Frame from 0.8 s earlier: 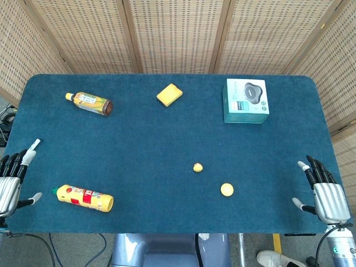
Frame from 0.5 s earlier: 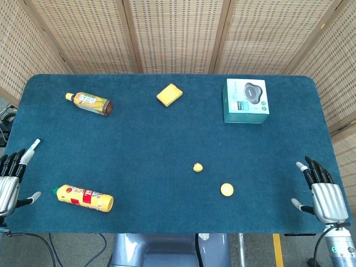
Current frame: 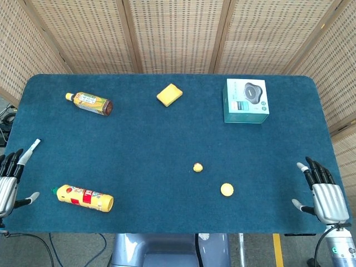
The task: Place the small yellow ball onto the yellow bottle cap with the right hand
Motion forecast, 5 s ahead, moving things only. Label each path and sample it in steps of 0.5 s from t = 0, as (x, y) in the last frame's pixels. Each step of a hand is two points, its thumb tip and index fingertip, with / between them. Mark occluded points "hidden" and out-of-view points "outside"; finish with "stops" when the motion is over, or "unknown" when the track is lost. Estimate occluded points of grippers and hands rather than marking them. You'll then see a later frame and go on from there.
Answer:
small yellow ball: (198, 167) (198, 167) (198, 167) (198, 167) (198, 167) (198, 167) (198, 167) (198, 168) (199, 171) (203, 170) (228, 178)
left robot hand: (38, 193)/(32, 151) (36, 194)/(29, 152) (36, 194)/(29, 151) (39, 194)/(33, 152) (40, 194)/(34, 152) (41, 194)/(35, 152) (43, 195)/(39, 154) (44, 196)/(42, 154) (46, 196)/(43, 155) stops
right robot hand: (293, 200)/(298, 164) (289, 201)/(291, 168) (262, 190)/(260, 164) (228, 185)/(224, 165) (211, 180)/(208, 162) (200, 179)/(197, 162) (197, 176)/(195, 161) (197, 175)/(196, 164) (197, 176)/(196, 167) (202, 175)/(200, 165) (226, 184)/(225, 173)

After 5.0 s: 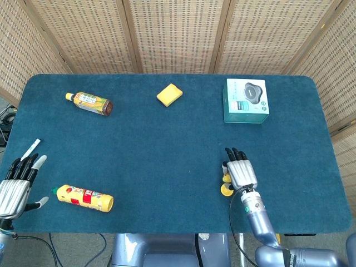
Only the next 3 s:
small yellow ball: (228, 178) (231, 186) (229, 189) stops
left robot hand: (48, 198)/(46, 156) (48, 198)/(47, 157) (47, 197)/(45, 156) (48, 198)/(46, 156) (46, 197)/(43, 155) (43, 195)/(38, 153) (38, 192)/(31, 150)
right robot hand: (226, 184)/(225, 173) (230, 192)/(229, 181) (229, 195)/(227, 183) (230, 196)/(228, 182) (244, 193)/(244, 168) (262, 192)/(263, 157) (285, 195)/(293, 157)

